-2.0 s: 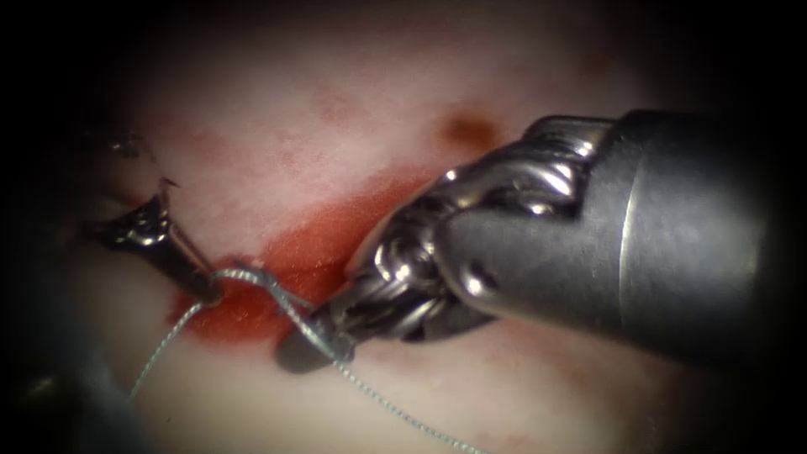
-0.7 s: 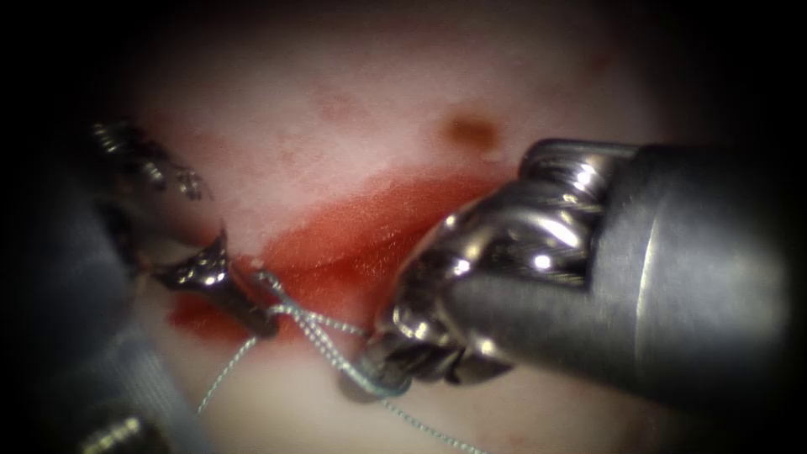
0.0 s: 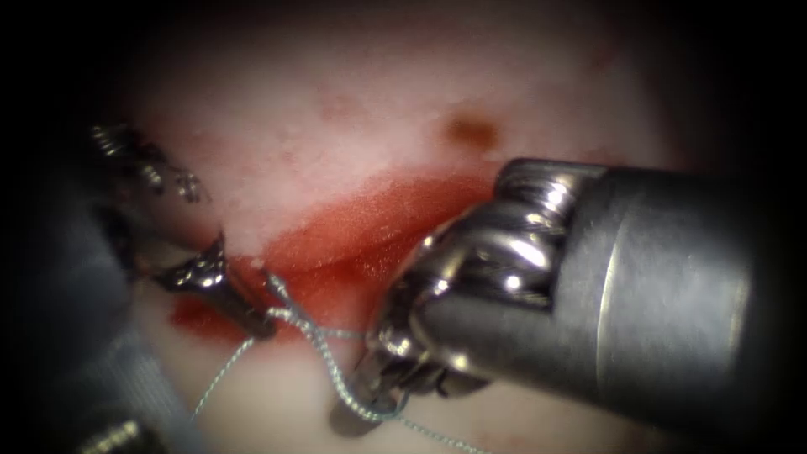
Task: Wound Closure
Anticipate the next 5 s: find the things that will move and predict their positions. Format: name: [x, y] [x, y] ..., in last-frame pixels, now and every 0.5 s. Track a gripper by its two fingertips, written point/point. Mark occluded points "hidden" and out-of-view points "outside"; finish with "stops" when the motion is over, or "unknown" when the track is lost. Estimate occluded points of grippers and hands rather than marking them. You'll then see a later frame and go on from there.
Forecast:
green braided suture thread: [318, 358] [322, 361] [333, 366] [328, 363] [303, 338] [283, 304] [264, 270] [255, 249] [258, 251] [268, 265] [271, 266]
left gripper: [265, 338]/[274, 330] [266, 344]/[275, 337] [281, 358]/[290, 351] [272, 358]/[281, 349] [192, 388]/[202, 382] outside outside outside outside outside outside
right gripper: [342, 429]/[337, 419] [362, 422]/[358, 411] [380, 436]/[375, 426] [386, 422]/[380, 414] [317, 298]/[315, 289] [314, 218]/[313, 210] [311, 139]/[311, 131] [286, 85]/[287, 78] [262, 81]/[265, 74] [296, 93]/[300, 86] [303, 92]/[307, 84]

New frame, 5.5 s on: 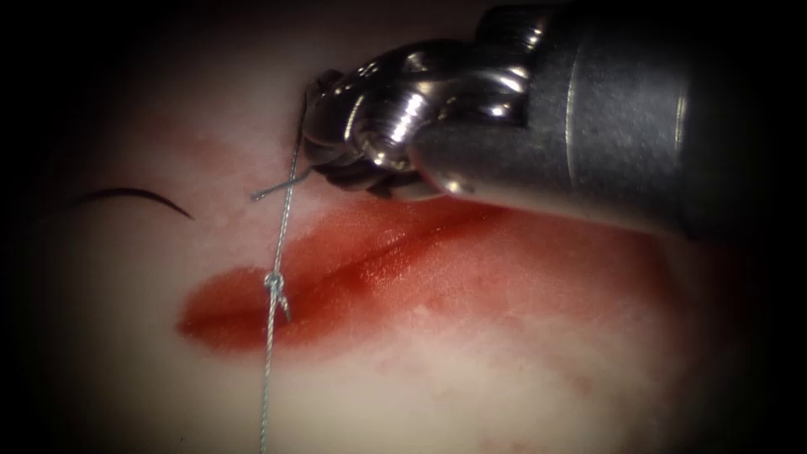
green braided suture thread: [275, 267] [275, 267] [283, 293] [261, 257] [257, 245] [245, 235] stops
left gripper: outside outside [164, 452]/[174, 452] [126, 424]/[135, 416] [139, 410]/[148, 400] [168, 327]/[177, 318] [191, 300]/[200, 291] [211, 322]/[219, 313] [235, 354]/[243, 345] [249, 376]/[258, 368] [250, 382]/[259, 373]
right gripper: [309, 91]/[314, 83] [310, 91]/[315, 83] [283, 108]/[337, 26] [324, 180]/[343, 116] [260, 219]/[263, 195] [233, 297]/[235, 280] [223, 316]/[225, 300] [212, 287]/[214, 273] [196, 256]/[199, 242] [191, 223]/[202, 206] [196, 219]/[218, 199]

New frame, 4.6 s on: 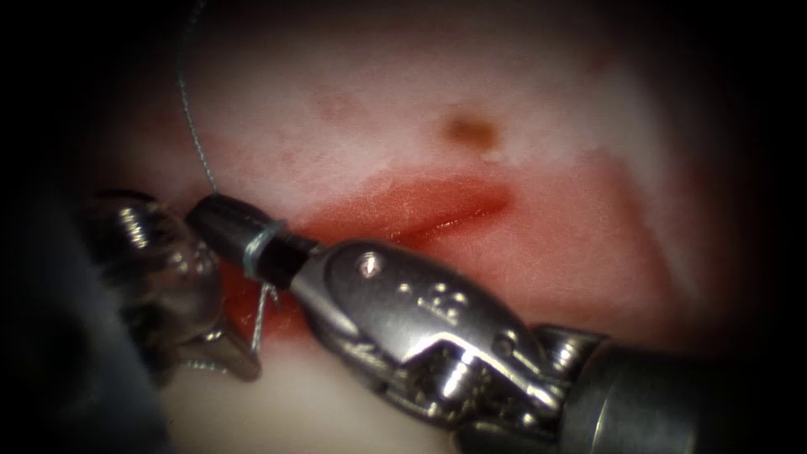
green braided suture thread: [235, 232] [245, 232] [243, 259] [243, 281] [247, 288] [266, 283] [258, 305] [246, 309] [237, 309] [232, 313] [232, 316]
left gripper: [251, 380]/[260, 371] [250, 382]/[258, 373] [247, 381]/[256, 372] [248, 383]/[257, 374] [264, 401]/[272, 392] [301, 372]/[310, 363] [283, 404]/[292, 395] [255, 419]/[263, 411] [241, 431]/[250, 426] [248, 452]/[257, 452] [257, 452]/[265, 452]
right gripper: [190, 217]/[204, 199] [198, 219]/[222, 199] [190, 227]/[235, 178] [183, 229]/[238, 165] [180, 208]/[199, 188] [221, 204]/[233, 191] [214, 220]/[228, 204] [206, 224]/[220, 204] [198, 233]/[211, 211] [190, 256]/[199, 235] [191, 255]/[198, 240]

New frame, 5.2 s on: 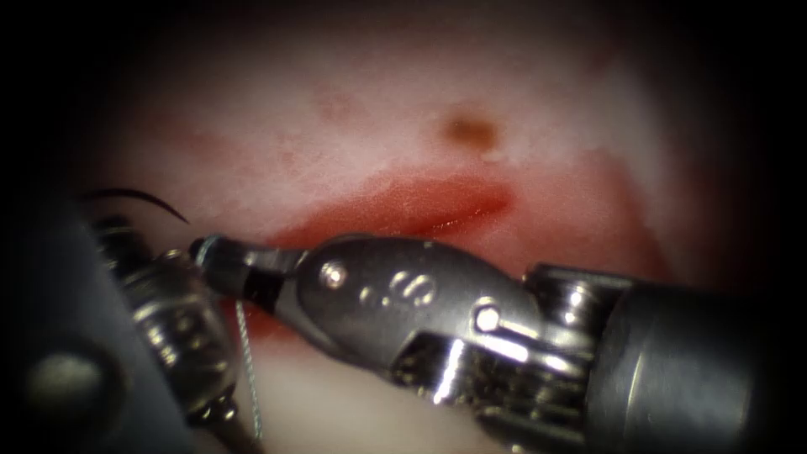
green braided suture thread: [232, 318] [235, 310] [203, 293] [212, 298] [220, 305] [219, 306] [220, 308] [222, 308] [223, 304] [229, 285] [235, 268]
left gripper: [260, 452]/[269, 452] [255, 452]/[264, 444] [184, 402]/[193, 393] [148, 429]/[157, 426] [141, 452]/[151, 452] [147, 452]/[157, 452] [153, 452]/[163, 452] stops
right gripper: [192, 255]/[198, 242] [199, 245]/[209, 223] [325, 249]/[334, 227] [332, 237]/[342, 215] [248, 262]/[257, 240] [156, 263]/[163, 242] [100, 235]/[106, 216] [162, 192]/[170, 153] [119, 301]/[123, 195] [146, 214]/[151, 159] [172, 144]/[179, 130]

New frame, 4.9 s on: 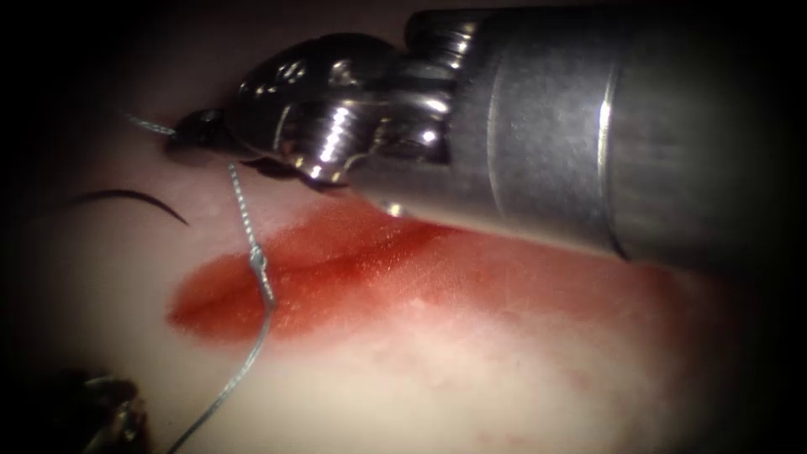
green braided suture thread: [235, 270] [236, 263] [237, 256] [237, 257] [237, 259] [237, 262] [228, 253] [220, 244] [224, 249] [226, 253] [223, 241]
left gripper: [154, 452]/[164, 452] outside outside outside outside outside outside [168, 306]/[177, 298] [192, 315]/[201, 308] [199, 313]/[209, 305] [184, 282]/[193, 274]
right gripper: [168, 145]/[174, 131] [191, 139]/[198, 127] [215, 134]/[221, 122] [222, 125]/[228, 112] [225, 115]/[231, 101] [228, 105]/[234, 90] [221, 228]/[225, 212] [214, 340]/[215, 323] [207, 296]/[209, 283] [203, 275]/[206, 263] [206, 298]/[209, 286]

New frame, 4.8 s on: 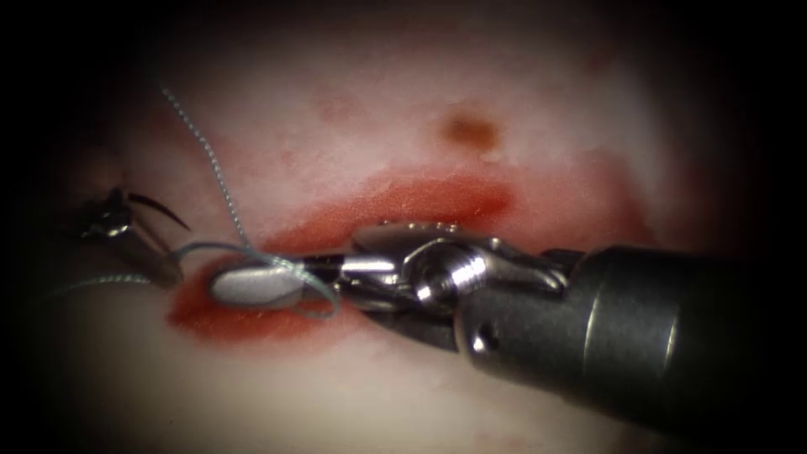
green braided suture thread: [222, 242] [224, 240] [232, 240] [227, 245] [227, 252] [235, 270] [235, 286] [247, 300] [246, 307] [242, 325] [252, 323]
left gripper: [171, 288]/[182, 279] [202, 275]/[211, 267] [211, 319]/[219, 311] [231, 347]/[240, 339] [240, 368]/[250, 359] [240, 368]/[250, 359] [242, 385]/[252, 376] [256, 399]/[266, 390] [257, 405]/[267, 396] [266, 428]/[276, 419] [276, 434]/[286, 425]
right gripper: [211, 289]/[213, 276] [199, 313]/[202, 300] [207, 266]/[209, 253] [197, 242]/[202, 228] [197, 241]/[204, 226] [187, 256]/[251, 179] [194, 239]/[217, 215] [202, 289]/[238, 204] [201, 303]/[228, 226] [200, 320]/[212, 268] [202, 330]/[214, 242]

